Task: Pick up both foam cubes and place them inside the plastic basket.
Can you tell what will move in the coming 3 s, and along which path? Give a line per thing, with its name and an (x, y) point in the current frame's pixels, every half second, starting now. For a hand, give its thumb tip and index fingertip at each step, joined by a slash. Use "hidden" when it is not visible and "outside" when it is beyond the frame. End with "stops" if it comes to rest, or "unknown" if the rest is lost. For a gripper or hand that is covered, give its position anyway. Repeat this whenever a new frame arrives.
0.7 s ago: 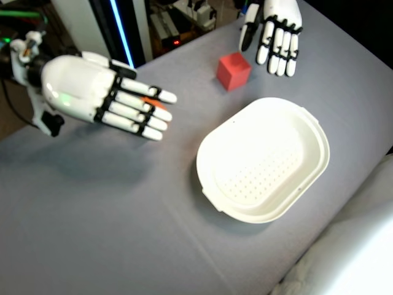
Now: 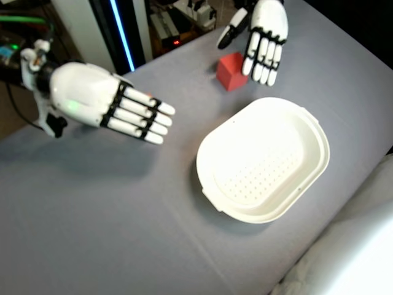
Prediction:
red foam cube: (233, 71) (233, 71) (240, 70) (269, 83) (282, 119) (271, 134) (268, 136)
orange foam cube: (150, 111) (149, 111) (154, 111) (190, 120) (232, 146) (237, 156) (233, 162)
left robot hand: (133, 87)/(174, 111) (136, 101)/(177, 122) (143, 100)/(172, 125) (177, 108)/(210, 135) (224, 127)/(257, 160) (228, 107)/(273, 148) (219, 83)/(271, 120)
right robot hand: (219, 48)/(245, 74) (221, 58)/(236, 87) (234, 56)/(238, 88) (261, 67)/(275, 101) (272, 103)/(303, 138) (268, 98)/(321, 125) (274, 75)/(333, 91)

